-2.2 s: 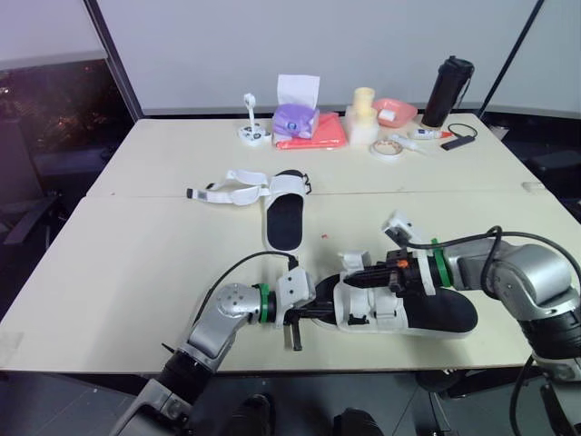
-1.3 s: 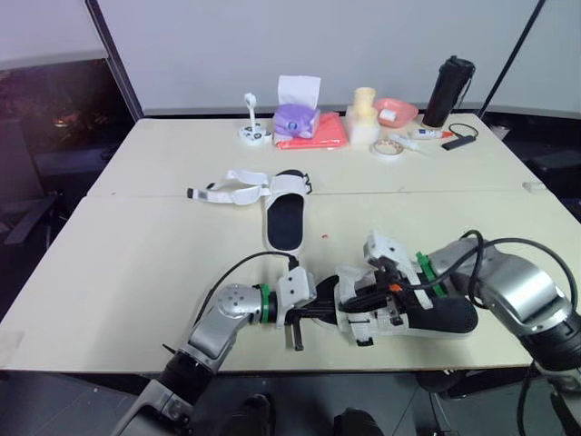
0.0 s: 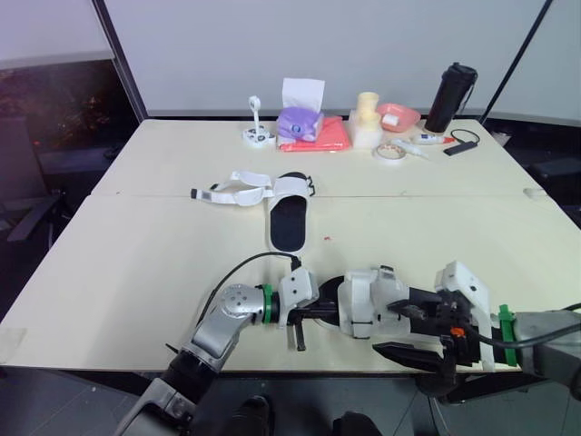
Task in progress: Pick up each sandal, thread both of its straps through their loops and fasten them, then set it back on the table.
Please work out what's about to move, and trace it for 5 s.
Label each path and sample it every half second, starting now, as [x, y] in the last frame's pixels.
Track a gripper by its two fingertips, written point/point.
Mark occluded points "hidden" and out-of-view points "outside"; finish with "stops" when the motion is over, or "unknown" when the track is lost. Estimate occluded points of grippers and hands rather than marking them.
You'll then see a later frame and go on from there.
right gripper: [387, 307]/[372, 346] [391, 347]/[376, 388] [378, 337]/[364, 376] [360, 334]/[344, 376] [353, 352]/[347, 370] [357, 372]/[357, 377] [353, 331]/[353, 336] [355, 275]/[347, 293] [357, 245]/[344, 269] [348, 250]/[342, 267] [341, 256]/[341, 264]

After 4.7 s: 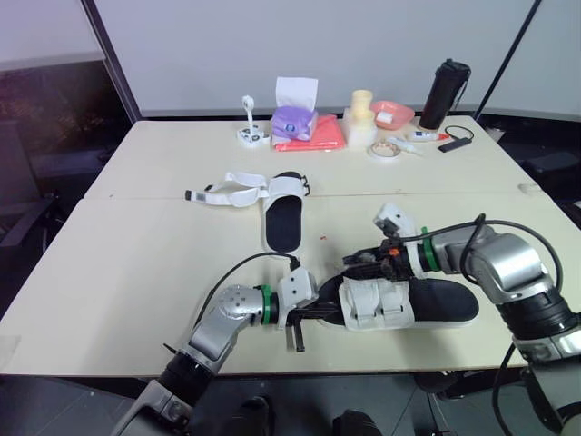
white and black strap sandal: [395, 301] [396, 300] [393, 296] [390, 294] [388, 294] [388, 294] [388, 292] [383, 292] [382, 293] [386, 286] [400, 263]
left gripper: [340, 309]/[340, 313] [342, 309]/[342, 313] [342, 308]/[342, 312] [342, 307]/[342, 312] [340, 307]/[340, 312] [340, 308]/[340, 313] [340, 306]/[340, 311] [323, 290]/[323, 294] [304, 272]/[304, 276] [297, 263]/[297, 267] [296, 259]/[296, 263]
right gripper: [343, 260]/[341, 273] [340, 254]/[340, 258] [340, 251]/[340, 255] [340, 252]/[340, 255] [344, 250]/[341, 259] [359, 232]/[351, 250] [384, 215]/[377, 237] [406, 251]/[405, 285] [374, 261]/[379, 309] [355, 249]/[360, 295] [385, 225]/[375, 259]

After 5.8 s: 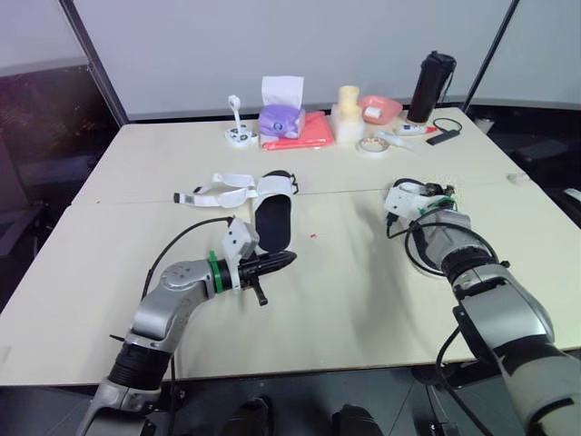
white and black strap sandal: [280, 209] [280, 209] [276, 209] [272, 209] [268, 209] [279, 230] [290, 251] [300, 272] [308, 272] [303, 272] [299, 272]
left gripper: [296, 253]/[296, 257] [294, 250]/[294, 253] [283, 229]/[294, 231] [270, 203]/[293, 205] [257, 178]/[292, 178] [277, 205]/[301, 206] [297, 233]/[310, 234] [318, 260]/[319, 263] [324, 256]/[325, 260] [301, 229]/[307, 240] [279, 202]/[289, 221]
right gripper: [432, 188]/[399, 202] [440, 189]/[405, 212] [424, 197]/[391, 226] [402, 207]/[372, 239] [380, 217]/[353, 253] [392, 216]/[363, 253] [403, 216]/[374, 252] [415, 215]/[384, 251] [415, 215]/[384, 253] [395, 232]/[376, 256] [376, 249]/[368, 259]

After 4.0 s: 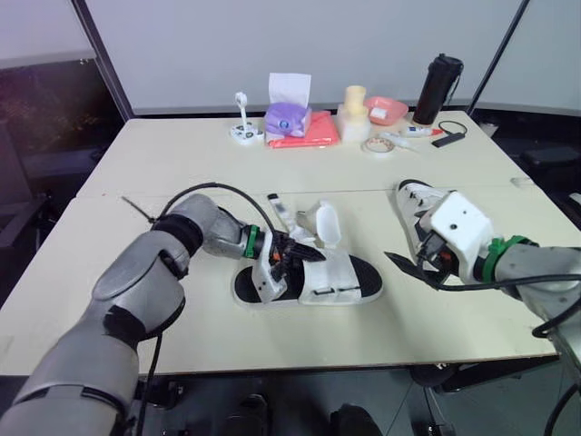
white and black strap sandal: [431, 226] [424, 224] [417, 222] [415, 221] [417, 221] [418, 221] [418, 221] [418, 222] [420, 222] [422, 223] [425, 224]
left gripper: [324, 256]/[325, 260] [301, 229]/[307, 240] [279, 202]/[289, 221] [278, 198]/[288, 215] [293, 210]/[297, 216] [301, 209]/[303, 212] [305, 200]/[307, 203] [309, 191]/[310, 193] [312, 263]/[313, 267] [314, 295]/[313, 299] [320, 284]/[318, 302]
right gripper: [415, 215]/[384, 253] [395, 232]/[376, 256] [376, 249]/[368, 259] [360, 262]/[358, 266] [348, 271]/[347, 274] stops

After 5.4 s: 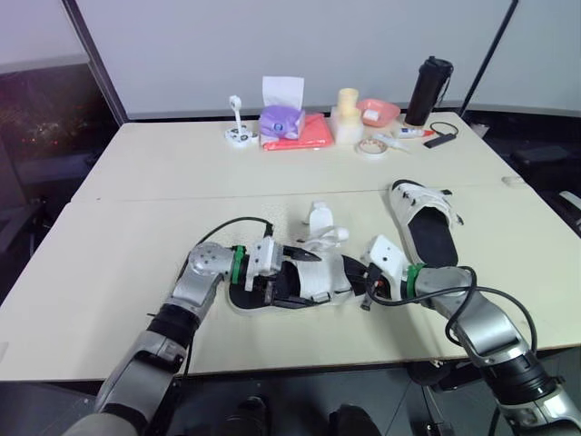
left gripper: [321, 260]/[320, 303] [297, 220]/[304, 231] [290, 224]/[301, 236] [284, 228]/[297, 242] [288, 232]/[300, 245] [300, 235]/[306, 246] [290, 218]/[292, 225] [284, 197]/[285, 200] [320, 195]/[320, 199] [336, 262]/[334, 267] [307, 258]/[308, 268]

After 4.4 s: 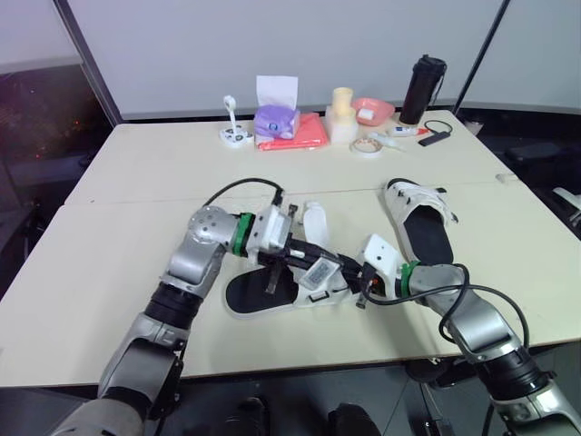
left gripper: [341, 263]/[340, 267] [313, 259]/[313, 268] [284, 256]/[287, 269] [276, 278]/[278, 297] [297, 318]/[294, 349] [310, 325]/[304, 364] [317, 330]/[307, 365] [335, 335]/[330, 356] [353, 340]/[352, 347] [347, 295]/[347, 299] [325, 273]/[325, 276]

